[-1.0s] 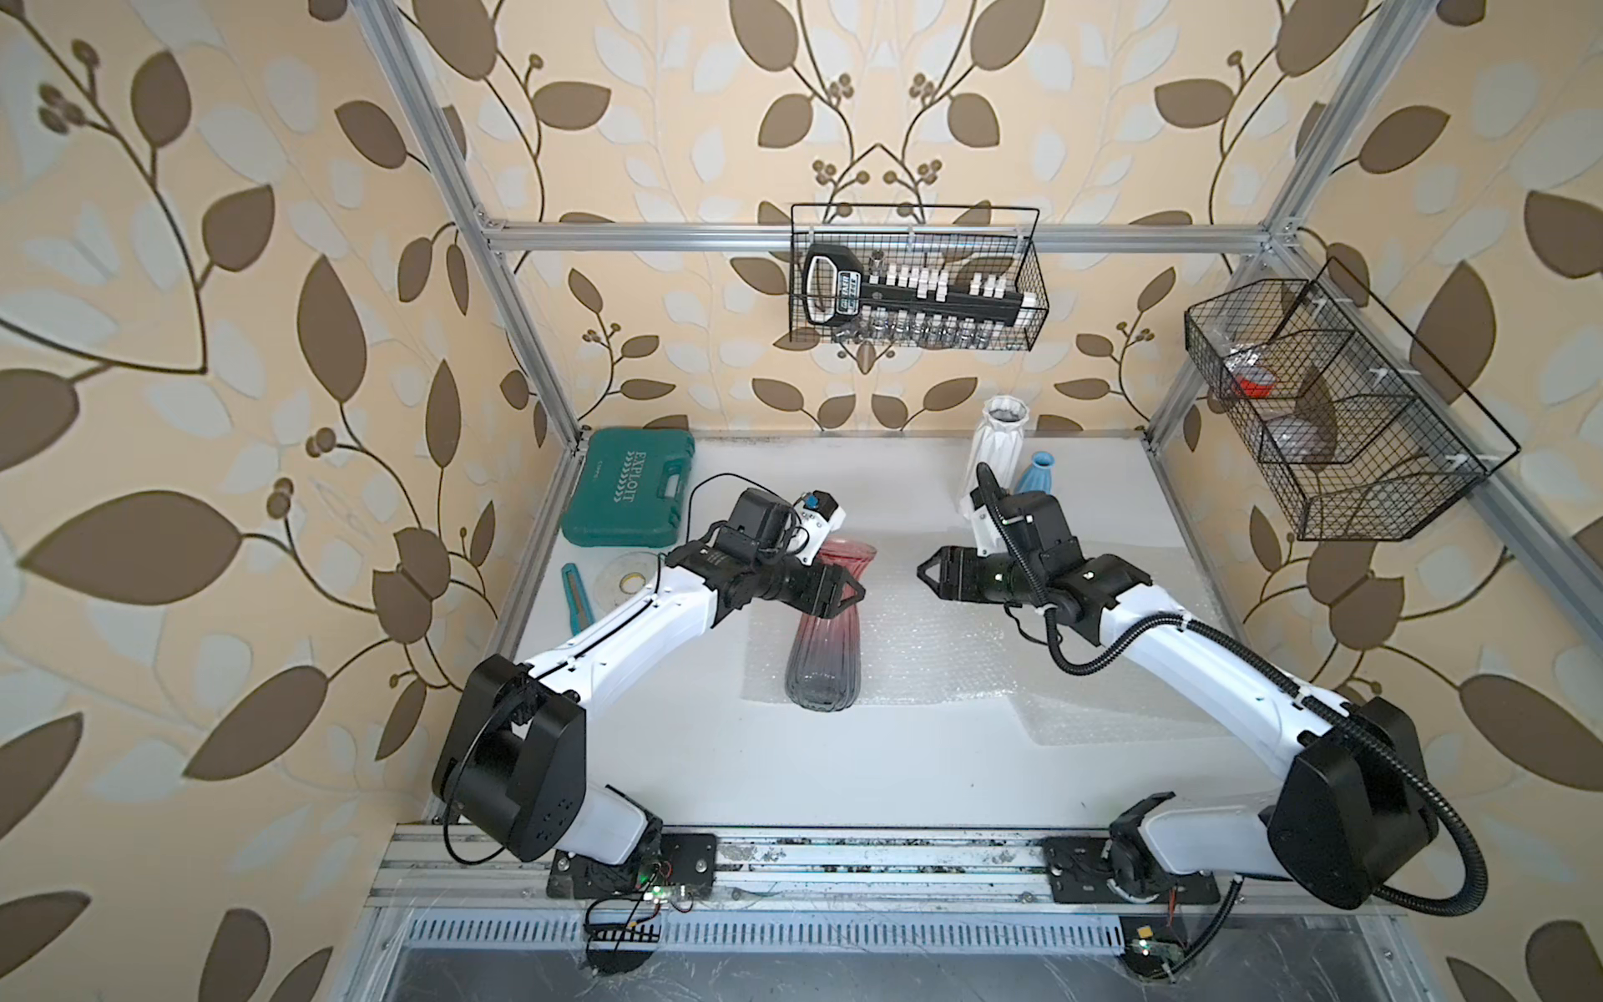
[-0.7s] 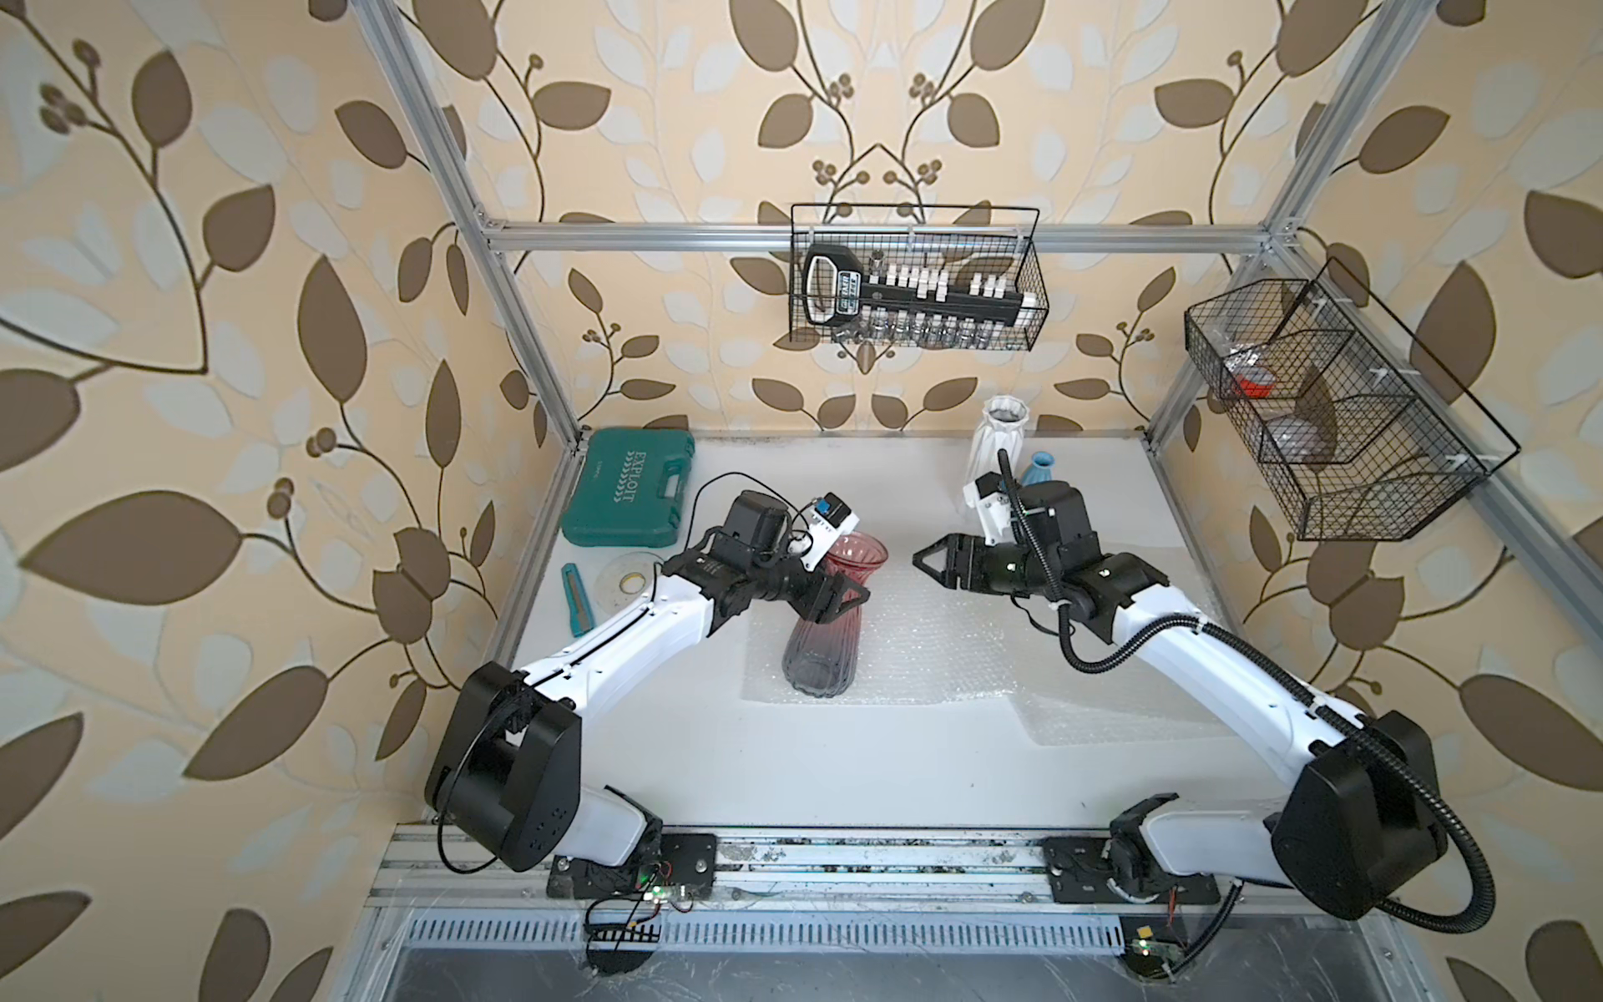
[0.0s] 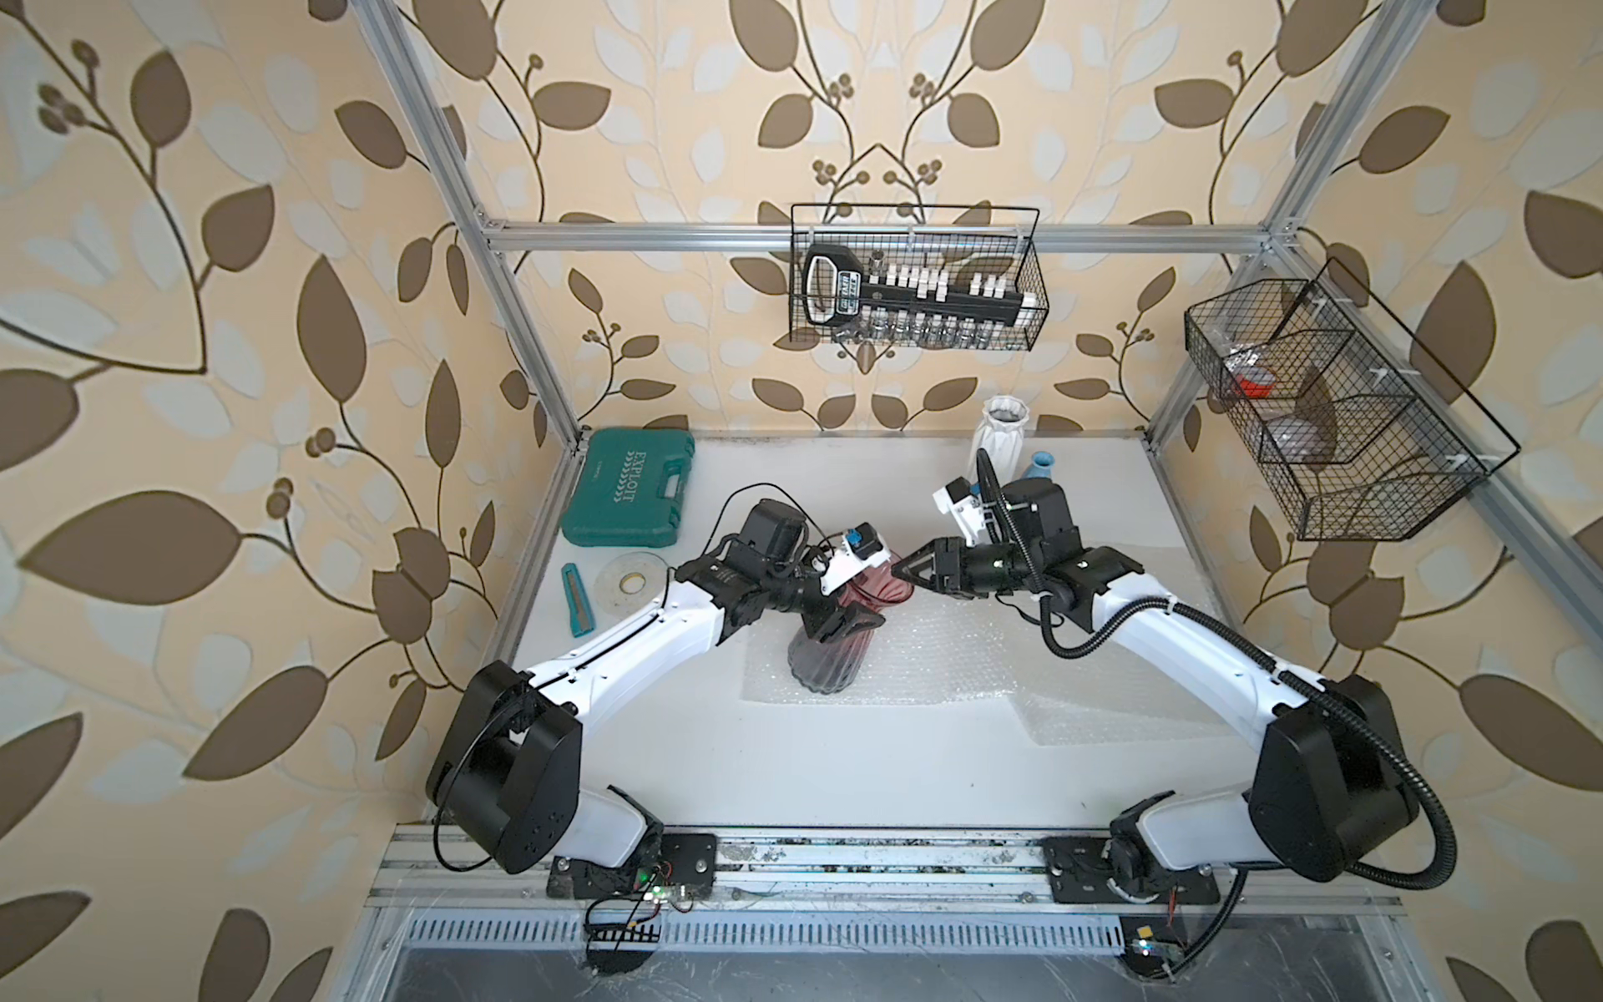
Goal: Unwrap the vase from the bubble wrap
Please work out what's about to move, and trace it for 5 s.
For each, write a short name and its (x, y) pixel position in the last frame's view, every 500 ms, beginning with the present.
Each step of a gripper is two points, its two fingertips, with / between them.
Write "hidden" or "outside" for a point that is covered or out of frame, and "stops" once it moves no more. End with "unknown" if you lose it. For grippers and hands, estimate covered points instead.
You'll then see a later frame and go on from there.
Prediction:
red and grey glass vase: (844, 629) (842, 635) (841, 637) (846, 623) (848, 577) (869, 522) (883, 490) (897, 476) (912, 469) stops
robot's left gripper: (866, 581)/(881, 618) (864, 590)/(878, 630) (863, 592)/(876, 634) (844, 566)/(872, 630) (743, 554)/(804, 599) (715, 572)/(783, 601) stops
robot's right gripper: (893, 571)/(907, 575) (878, 580)/(887, 583) (878, 590)/(881, 591) (880, 585)/(882, 585) (881, 544)/(884, 545) (904, 494)/(907, 495) (909, 466)/(913, 467) (930, 453)/(933, 455) (936, 445)/(939, 447) (939, 447)/(942, 449) (935, 411)/(947, 422)

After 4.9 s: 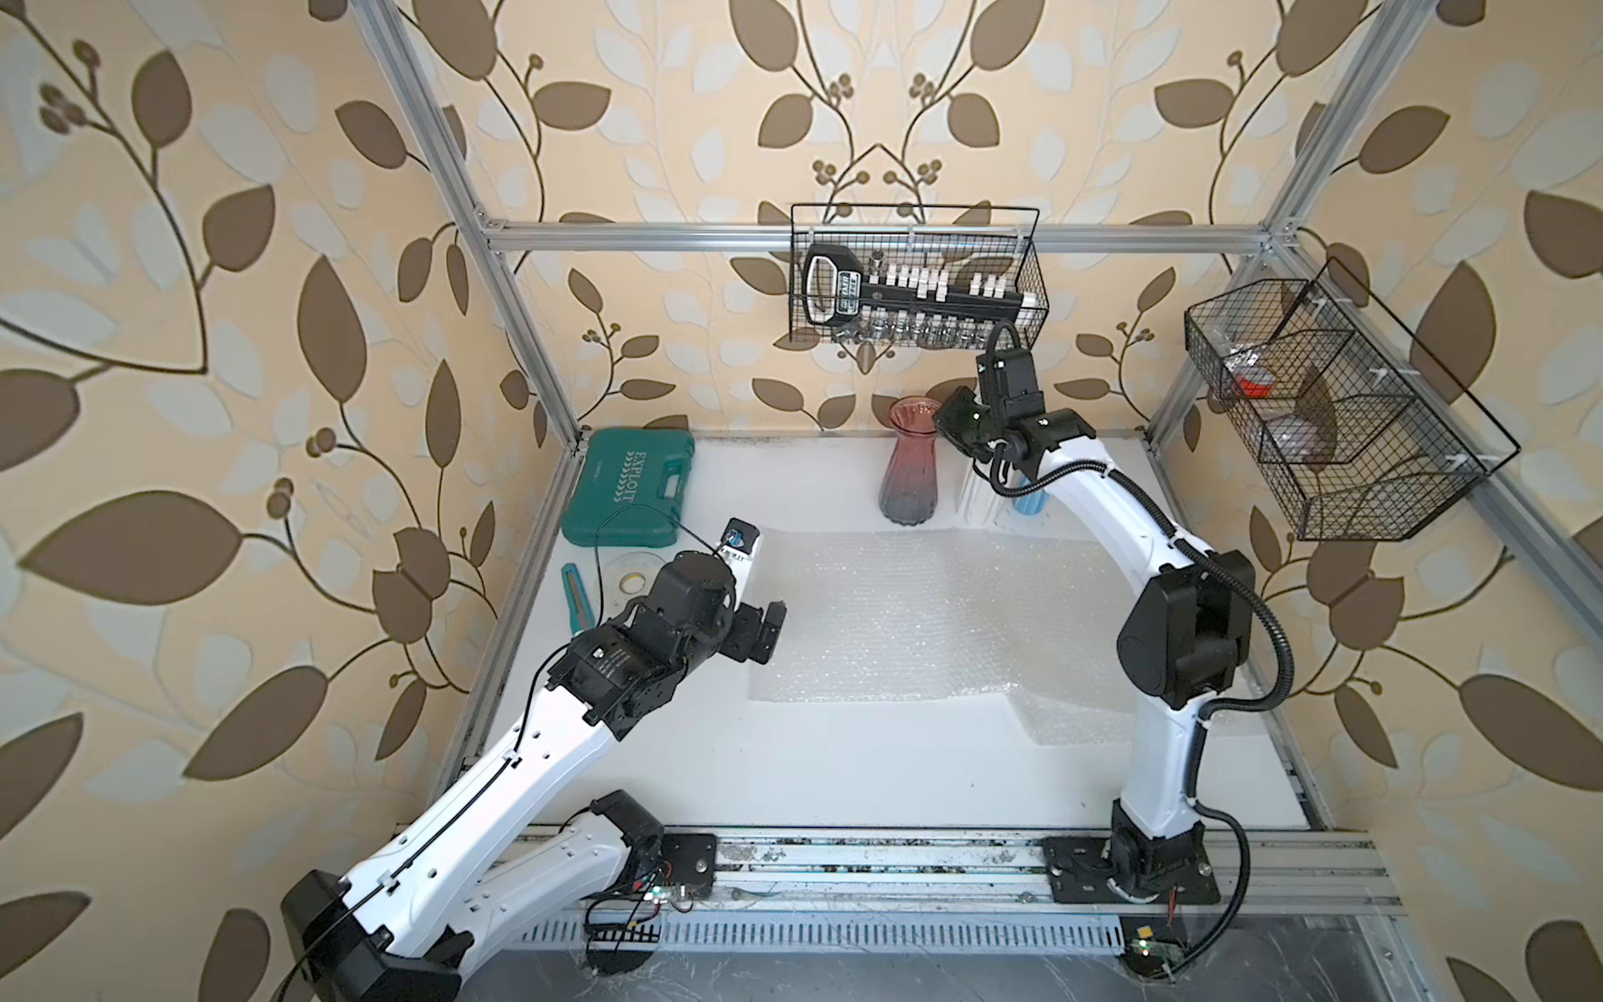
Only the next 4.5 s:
robot's left gripper: (714, 579)/(781, 608) (713, 582)/(779, 611) (712, 582)/(779, 611) (664, 558)/(741, 554) (619, 541)/(692, 524) (597, 571)/(664, 555) (608, 588)/(671, 574) (636, 584)/(696, 574) (655, 586)/(713, 583) (656, 586)/(714, 584)
robot's right gripper: (935, 414)/(947, 425) (935, 411)/(947, 421) (930, 411)/(944, 423) (948, 414)/(967, 419) (1034, 474)/(1064, 477) (1096, 547)/(1130, 557) (1106, 571)/(1143, 582) (1092, 565)/(1128, 574) (1057, 576)/(1095, 579) (1034, 568)/(1093, 568)

